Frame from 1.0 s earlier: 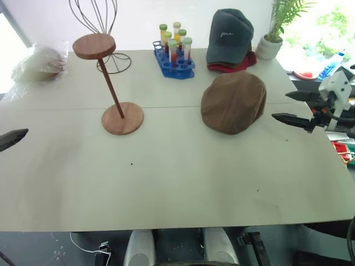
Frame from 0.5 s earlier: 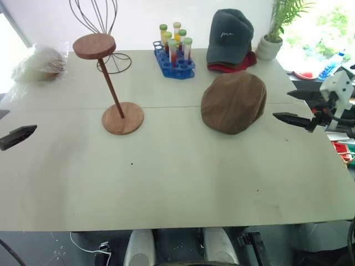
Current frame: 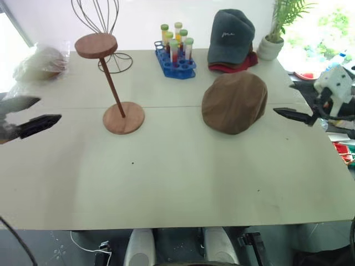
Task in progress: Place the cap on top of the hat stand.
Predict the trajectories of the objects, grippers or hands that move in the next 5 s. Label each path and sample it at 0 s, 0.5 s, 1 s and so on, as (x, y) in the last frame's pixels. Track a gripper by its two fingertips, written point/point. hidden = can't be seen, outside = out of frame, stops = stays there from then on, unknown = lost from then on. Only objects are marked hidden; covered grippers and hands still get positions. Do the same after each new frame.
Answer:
brown flat cap: (234, 103) (234, 103) (234, 103) (234, 103) (237, 101) (238, 97) (176, 45) (93, 11) (61, 52) (79, 43) (90, 60)
left gripper: (41, 99)/(62, 116) (121, 105)/(124, 136) (138, 104)/(137, 133) (142, 101)/(141, 130) (142, 99)/(143, 127) (132, 91)/(137, 118) (84, 74)/(94, 97) (34, 67)/(45, 85) (24, 68)/(37, 86) (12, 67)/(38, 82) (19, 63)/(43, 78)
right gripper: (289, 86)/(273, 109) (249, 91)/(233, 122) (233, 114)/(220, 138) (227, 106)/(217, 127) (226, 110)/(222, 121) (232, 101)/(230, 109) (181, 43)/(179, 49) (102, 12)/(103, 14) (68, 55)/(73, 60) (87, 42)/(91, 51) (100, 58)/(104, 81)

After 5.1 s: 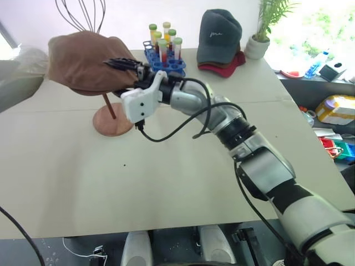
brown flat cap: (92, 63) (99, 62) (100, 62) (102, 61) (106, 60) (100, 54) (91, 44) (82, 41) (88, 61) (103, 66) (101, 68)
left gripper: (20, 62)/(44, 77) (48, 66)/(67, 88) (72, 69)/(90, 103) (97, 68)/(108, 103) (122, 64)/(123, 92) (117, 55)/(117, 75) (96, 49)/(97, 58) (76, 47)/(76, 58) (84, 74)/(81, 86) (88, 86)/(93, 105) (57, 97)/(79, 129)
right gripper: (103, 62)/(106, 87) (154, 67)/(154, 104) (210, 54)/(207, 80) (221, 42)/(219, 60) (216, 44)/(214, 62) (214, 48)/(211, 67) (212, 54)/(210, 73) (209, 55)/(208, 74) (212, 52)/(212, 70) (215, 50)/(214, 68) (215, 49)/(215, 66)

